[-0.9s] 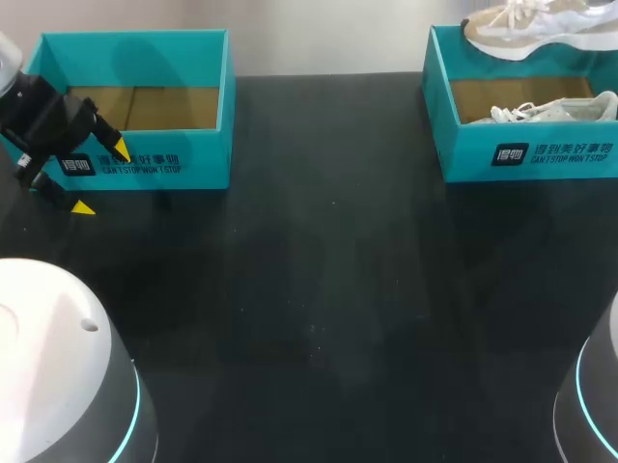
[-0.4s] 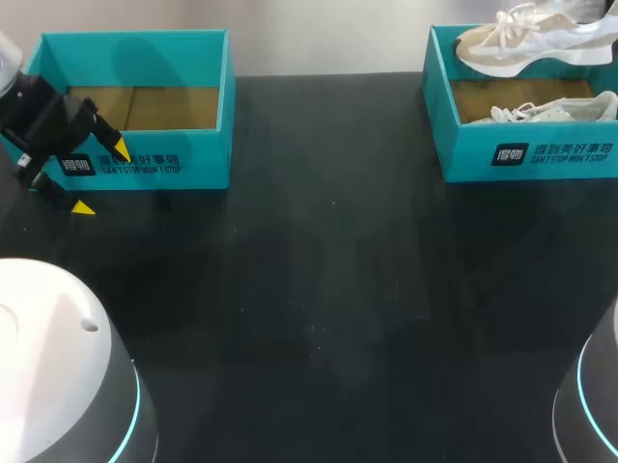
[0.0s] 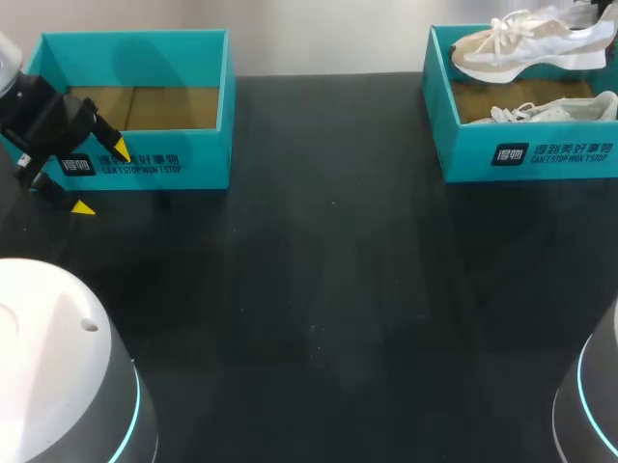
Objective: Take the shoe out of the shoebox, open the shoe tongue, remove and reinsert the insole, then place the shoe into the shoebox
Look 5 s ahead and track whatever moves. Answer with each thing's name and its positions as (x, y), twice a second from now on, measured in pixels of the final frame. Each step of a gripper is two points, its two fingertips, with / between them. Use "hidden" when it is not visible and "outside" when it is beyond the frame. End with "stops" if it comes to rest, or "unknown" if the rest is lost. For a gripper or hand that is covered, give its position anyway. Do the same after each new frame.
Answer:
white and beige sneaker: (534, 44) (532, 40) (533, 42) (532, 49) (530, 58) (528, 65) (526, 71) (525, 77) (524, 82) stops
robot's right gripper: (610, 42)/outside (604, 38)/(614, 36) (605, 42)/(614, 40) (603, 50)/(612, 49) (600, 59)/(609, 57) (598, 67)/(607, 66) (591, 74)/(600, 73) (590, 82)/(599, 81) (587, 88)/(596, 87) (582, 89)/(590, 88) (580, 95)/(588, 94)

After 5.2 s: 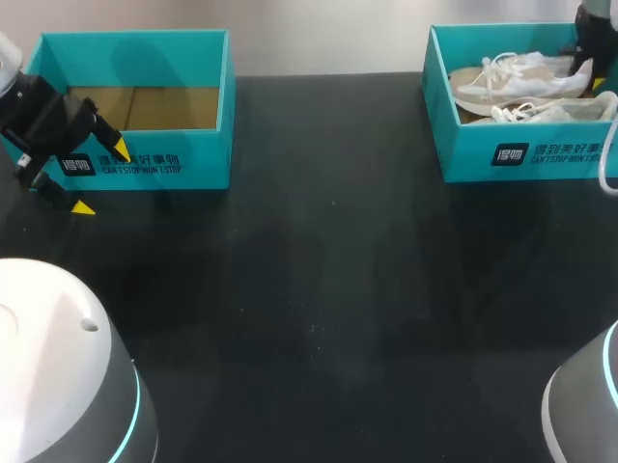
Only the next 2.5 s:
robot's left gripper: (124, 169)/(94, 216) (124, 169)/(94, 216) (124, 169)/(94, 216) (124, 169)/(94, 216) (124, 169)/(94, 216) (97, 145)/(78, 193)
robot's right gripper: (578, 95)/(589, 94) (563, 86)/(603, 84) (570, 63)/(615, 63) (574, 43)/outside (581, 50)/outside (576, 70)/outside

